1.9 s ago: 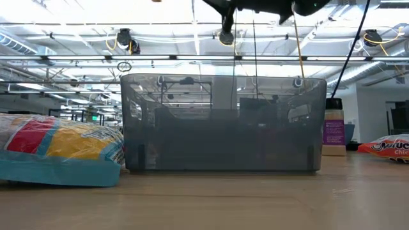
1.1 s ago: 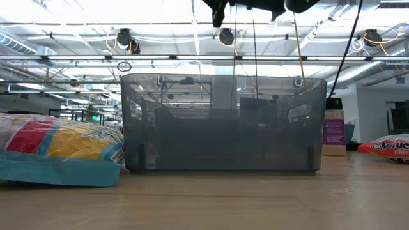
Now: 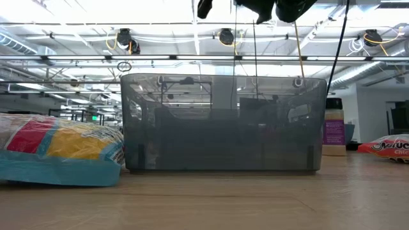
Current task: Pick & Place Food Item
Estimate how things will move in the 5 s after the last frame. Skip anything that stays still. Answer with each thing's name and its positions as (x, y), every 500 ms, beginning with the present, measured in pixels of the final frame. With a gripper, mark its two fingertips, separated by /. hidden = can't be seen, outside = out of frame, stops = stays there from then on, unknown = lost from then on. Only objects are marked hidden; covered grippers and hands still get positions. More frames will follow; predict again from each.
yellow snack packet: hidden hidden hidden hidden hidden hidden hidden (183, 3) (162, 63) (160, 61) (171, 49)
robot's left gripper: outside outside outside outside outside outside outside outside (171, 36)/(171, 36) (157, 38)/(157, 38) (176, 10)/(175, 10)
robot's right gripper: outside outside outside outside outside outside outside outside outside (215, 4)/(212, 14) (207, 7)/(203, 14)

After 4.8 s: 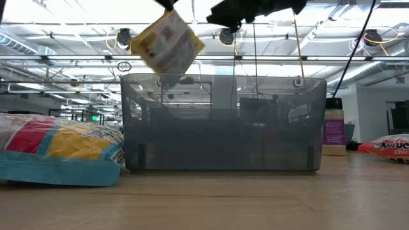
yellow snack packet: (167, 48) (175, 50) (180, 51) (181, 43) (180, 30) (179, 30) (194, 45) (209, 54) (213, 60) (214, 70) (217, 87)
robot's left gripper: (172, 10)/(171, 10) (180, 14)/(180, 14) (180, 13)/(180, 13) (179, 2)/(179, 2) outside outside (188, 11)/(186, 8) outside (170, 50)/(171, 43) (145, 70)/(147, 66) (132, 89)/(133, 86)
robot's right gripper: (210, 12)/(206, 20) (209, 14)/(205, 21) (207, 17)/(203, 23) (208, 20)/(204, 26) (202, 21)/(197, 28) (199, 20)/(199, 20) (205, 22)/(205, 22) (212, 28)/(212, 28) (212, 39)/(212, 39) (211, 50)/(211, 50) (219, 59)/(219, 59)

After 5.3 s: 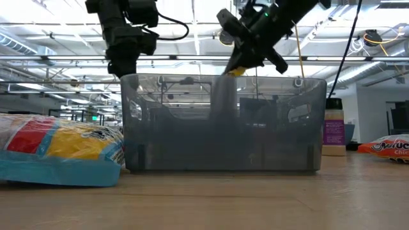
yellow snack packet: (224, 97) (227, 99) (233, 102) (238, 104) (242, 110) stops
robot's left gripper: (134, 91)/(136, 87) (135, 90)/(137, 86) (135, 90)/(137, 86) (135, 90)/(137, 86) (137, 89)/(139, 86) (137, 90)/(139, 86) (137, 89)/(139, 86) (137, 89)/(139, 86) (137, 89)/(139, 86) (136, 90)/(137, 86) (129, 75)/(130, 71)
robot's right gripper: (226, 75)/(226, 75) (229, 77)/(229, 77) (233, 80)/(233, 80) (240, 85)/(240, 85) (240, 90)/(240, 90) (243, 98)/(243, 98) (242, 99)/(242, 99) (238, 97)/(245, 100) (239, 95)/(246, 99) (239, 76)/(246, 80) (243, 47)/(249, 51)

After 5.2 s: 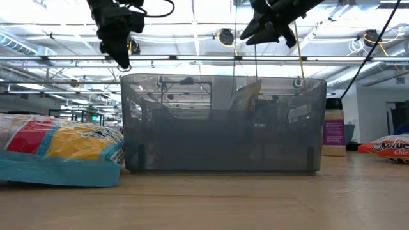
orange lollipop with blue tag: hidden hidden hidden hidden hidden hidden hidden hidden hidden (109, 126) (125, 89)
robot's left gripper: (127, 69)/(128, 65) (105, 75)/(109, 73) (64, 118)/(72, 117) (81, 124)/(87, 123) (76, 125)/(87, 123) (79, 131)/(92, 125) (75, 143)/(87, 136) (77, 148)/(86, 143) (83, 148)/(86, 146) (95, 135)/(96, 135) (121, 87)/(121, 87)
robot's right gripper: (240, 39)/(245, 44) (233, 32)/(236, 38) (235, 15)/(235, 24) (233, 18)/(233, 26) (232, 19)/(233, 27) (232, 19)/(233, 27) (232, 16)/(232, 24) stops

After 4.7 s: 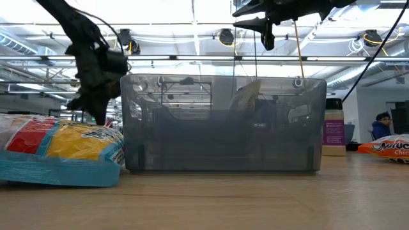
orange lollipop with blue tag: (109, 126) (138, 67) (173, 31) (193, 32) (198, 33) (198, 32) (199, 29) (199, 25) (196, 36) (192, 51) (189, 76)
robot's left gripper: (103, 122)/(103, 122) (136, 58)/(136, 58) (167, 26)/(167, 25) (190, 31)/(190, 30) (190, 31)/(190, 31) (190, 31)/(190, 30) (191, 24)/(192, 22) (181, 23)/(183, 10) (152, 9)/outside (150, 15)/(152, 4) (149, 21)/(151, 10)
robot's right gripper: (232, 16)/(232, 24) (230, 17)/(231, 24) (208, 18)/(209, 31) (200, 27)/(201, 43) (200, 30)/(201, 40) (201, 35)/(201, 35) (201, 33)/(201, 33) (202, 28)/(202, 28) (210, 22)/(210, 22) (199, 49)/(199, 49) (190, 79)/(190, 79)

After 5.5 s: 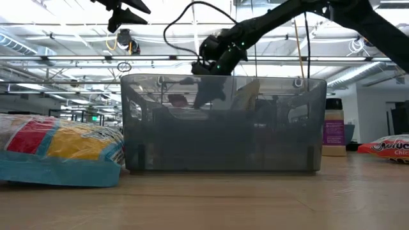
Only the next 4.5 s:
orange lollipop with blue tag: (185, 104) (190, 120) (191, 128) (192, 134) (191, 138) hidden hidden hidden hidden hidden
robot's left gripper: (148, 23)/(151, 13) (148, 30)/(151, 21) (157, 35)/(161, 25) (163, 28)/(166, 18) (164, 27)/(166, 16) (164, 27)/(166, 16) (162, 29)/(165, 18) (145, 45)/(149, 36) (126, 56)/(131, 47) (130, 79)/(136, 72)
robot's right gripper: (195, 107)/(195, 107) (201, 120)/(201, 120) (202, 128)/(202, 128) (202, 134)/(202, 134) (201, 137)/(201, 137) (200, 138)/(202, 140) (194, 125)/(198, 128) (190, 71)/(194, 76) (184, 48)/(190, 59) (182, 23)/(186, 38)

